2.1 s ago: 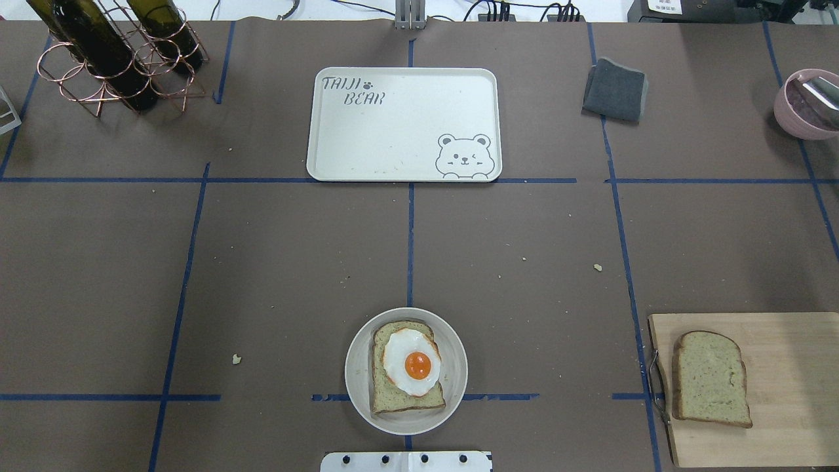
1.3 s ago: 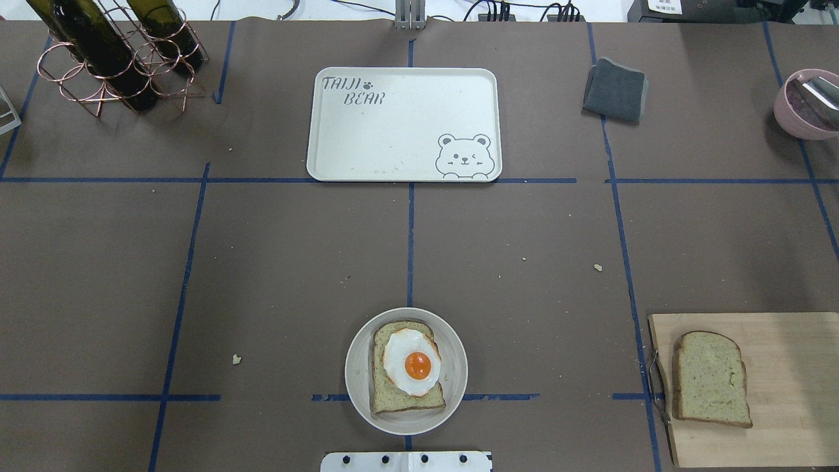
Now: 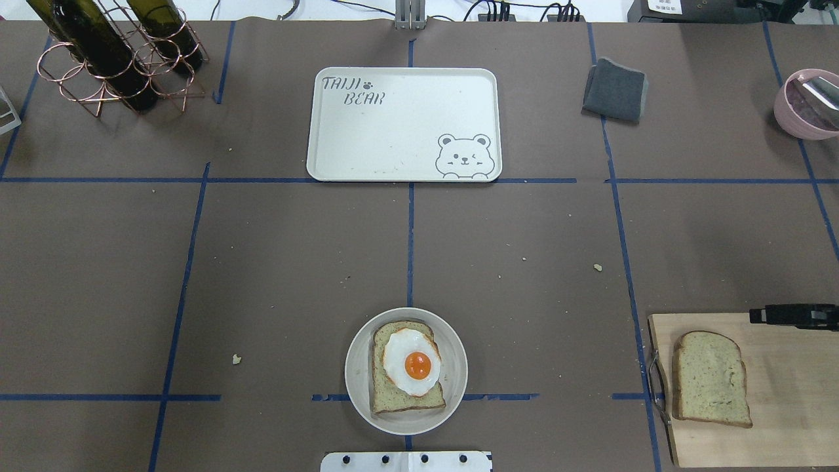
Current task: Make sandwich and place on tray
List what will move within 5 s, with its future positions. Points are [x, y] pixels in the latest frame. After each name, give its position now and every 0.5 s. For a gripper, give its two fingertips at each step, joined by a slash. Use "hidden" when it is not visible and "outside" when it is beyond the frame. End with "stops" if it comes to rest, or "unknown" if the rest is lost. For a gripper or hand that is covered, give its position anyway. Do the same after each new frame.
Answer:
plain bread slice: [712, 379] [712, 379] [710, 379] [705, 379] [703, 381] [693, 387] [651, 361] [576, 331] [469, 332] [407, 359] [401, 372]
robot's right gripper: [752, 315]/[794, 318] [731, 348]/[767, 352] [714, 365]/[746, 367] [723, 367]/[738, 368] [735, 370]/[736, 370] [728, 374]/[729, 374] [699, 347]/[700, 347] [611, 311]/[611, 311] [486, 310]/[487, 310] [427, 351]/[428, 351] [425, 360]/[428, 360]

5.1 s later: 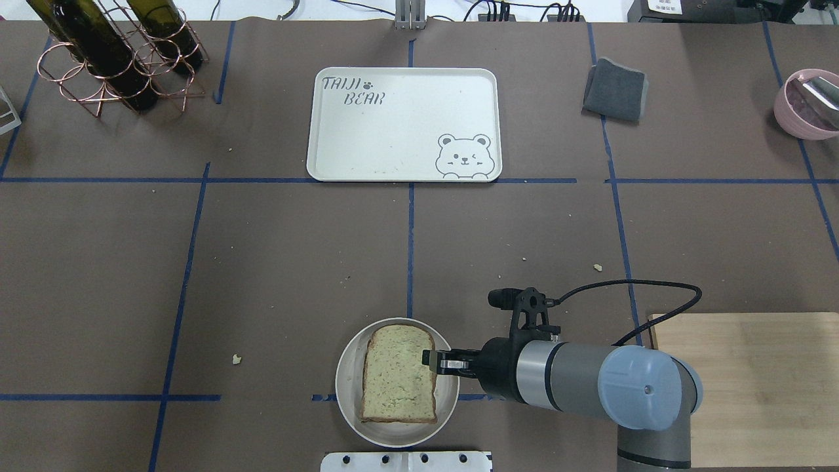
plain bread slice: [400, 374] [400, 374] [400, 374] [400, 374] [400, 374] [400, 374] [400, 374] [400, 374] [400, 374] [403, 370] [411, 359]
robot's left gripper: outside outside outside outside outside [114, 222]/[152, 241] [229, 326]/[271, 327] [308, 370]/[334, 367] [327, 374]/[348, 371] [338, 378]/[353, 376] [348, 378]/[350, 378]
robot's right gripper: [424, 357]/[432, 357] [445, 309]/[484, 315] [533, 247]/[582, 251] [666, 221]/[718, 213] [823, 228]/outside outside outside outside stops

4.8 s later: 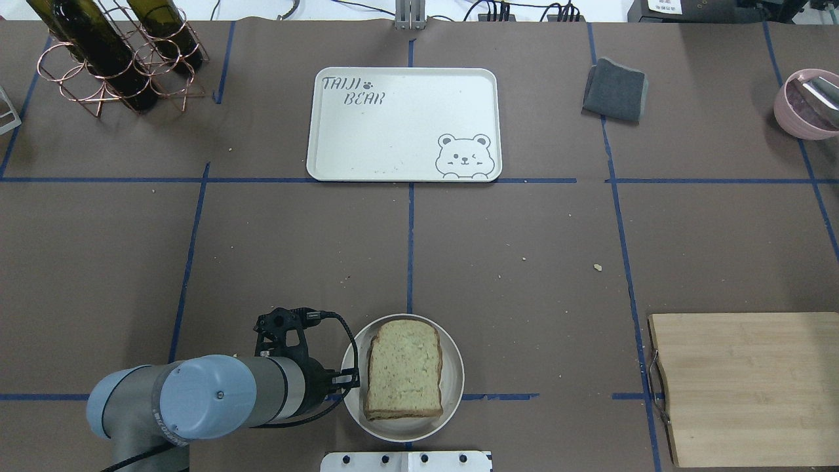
plain bread slice: [405, 367] [419, 348] [425, 261] [420, 143] [418, 107] [412, 100] [405, 98] stops
round white plate: [402, 378] [413, 365] [419, 279] [409, 159] [406, 120] stops
bread slice with brown crust: [402, 374] [414, 360] [419, 274] [407, 156] [404, 118] stops
robot's left gripper: [344, 379]/[350, 378] [354, 370]/[356, 370] [358, 284]/[360, 284] [351, 157]/[353, 157] [358, 112]/[360, 111] [343, 107]/[364, 107] [277, 109]/[322, 117] [114, 142]/[164, 164] outside outside outside

